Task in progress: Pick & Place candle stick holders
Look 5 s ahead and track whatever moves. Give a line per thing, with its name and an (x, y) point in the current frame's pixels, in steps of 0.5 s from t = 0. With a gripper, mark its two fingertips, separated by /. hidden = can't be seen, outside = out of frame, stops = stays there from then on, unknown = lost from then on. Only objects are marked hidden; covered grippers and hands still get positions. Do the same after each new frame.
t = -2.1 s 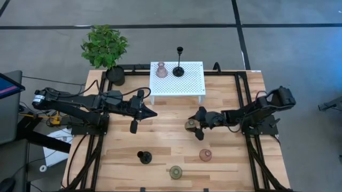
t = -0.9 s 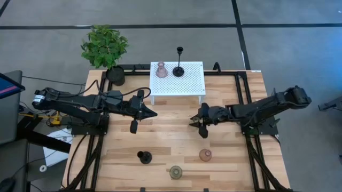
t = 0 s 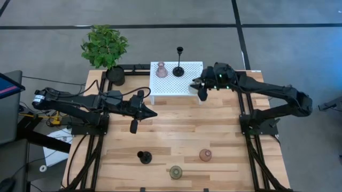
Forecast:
green glass candle holder: (194, 87) (192, 73) (194, 71) stops
robot's right gripper: (190, 85)/(192, 81) (186, 71)/(188, 67) (189, 65)/(192, 62) (190, 67)/(192, 64) (188, 66)/(192, 62) (193, 62)/(196, 57) (205, 71)/(206, 68) (211, 84)/(211, 84) (212, 91)/(212, 91) (212, 110)/(212, 110) (218, 132)/(218, 132)

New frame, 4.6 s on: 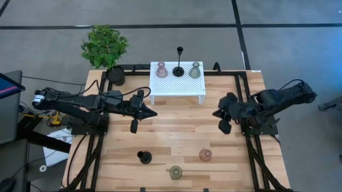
pink glass candle holder: (206, 155) (206, 155) (206, 155) (206, 155) (206, 155) (206, 155) (205, 155) (199, 151) (186, 144) (175, 140) (174, 140)
robot's left gripper: (157, 114)/(157, 114) (157, 114)/(157, 114) (157, 114)/(157, 114) (157, 114)/(157, 114) (157, 114)/(157, 114) (157, 114)/(157, 114) (157, 114)/(157, 114) (157, 114)/(157, 114) (157, 114)/(157, 114) (157, 115)/(156, 115) (154, 123)/(154, 123)
robot's right gripper: (213, 115)/(213, 115) (219, 135)/(219, 135) (215, 148)/(215, 148) (217, 161)/(217, 161) (213, 161)/(213, 161) (213, 162)/(213, 162) (213, 159)/(213, 159) (205, 152)/(205, 152) (190, 142)/(190, 142) (178, 140)/(178, 140) (182, 132)/(182, 132)

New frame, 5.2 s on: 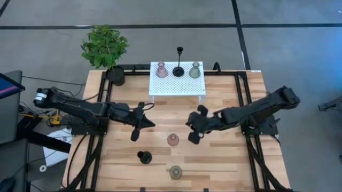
pink glass candle holder: (173, 140) (173, 140) (173, 140) (173, 140) (173, 140) (173, 140) (173, 140) (174, 138) (173, 136) (169, 124) (162, 104)
robot's left gripper: (155, 125)/(155, 125) (155, 133)/(155, 134) (164, 132)/(163, 136) (170, 131)/(169, 139) (172, 131)/(171, 139) (172, 134)/(170, 142) (176, 135)/(175, 143) (176, 135)/(176, 139) (177, 133)/(177, 138) (170, 119)/(171, 123) (161, 97)/(163, 101)
robot's right gripper: (186, 124)/(186, 124) (194, 110)/(194, 110) (199, 106)/(199, 106) stops

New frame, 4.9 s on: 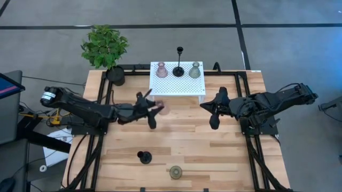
pink glass candle holder: (162, 108) (159, 87) (162, 85) stops
robot's left gripper: (162, 102)/(164, 106) (158, 81)/(161, 85) (162, 79)/(165, 82) (162, 77)/(165, 80) (161, 77)/(165, 80) (160, 75)/(166, 82) (155, 76)/(161, 83) (153, 101)/(155, 106) (144, 124)/(144, 124) (134, 128)/(134, 128) (136, 140)/(136, 140)

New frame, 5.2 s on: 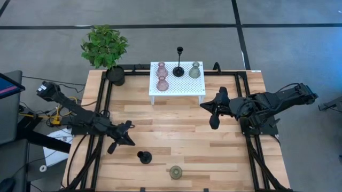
black metal candlestick: (144, 157) (144, 157) (144, 157) (144, 157) (144, 157) (146, 156) (149, 150) (157, 129) (174, 105) (179, 87) (180, 80)
robot's left gripper: (135, 145)/(135, 145) (137, 146)/(137, 147) (141, 146)/(138, 151) (147, 151)/(143, 158) (150, 156)/(147, 161) (149, 158)/(149, 158) (152, 152)/(152, 153) (161, 128)/(161, 129) (178, 106)/(179, 106) (183, 87)/(183, 87) (181, 80)/(181, 80)
robot's right gripper: (200, 105)/(200, 105) (200, 103)/(200, 103) (200, 101)/(200, 101) (200, 101)/(200, 101) (200, 101)/(200, 101) (200, 101)/(200, 101) (200, 101)/(200, 101) (205, 102)/(205, 102) (220, 99)/(220, 99) (225, 103)/(225, 103) (225, 104)/(225, 104)

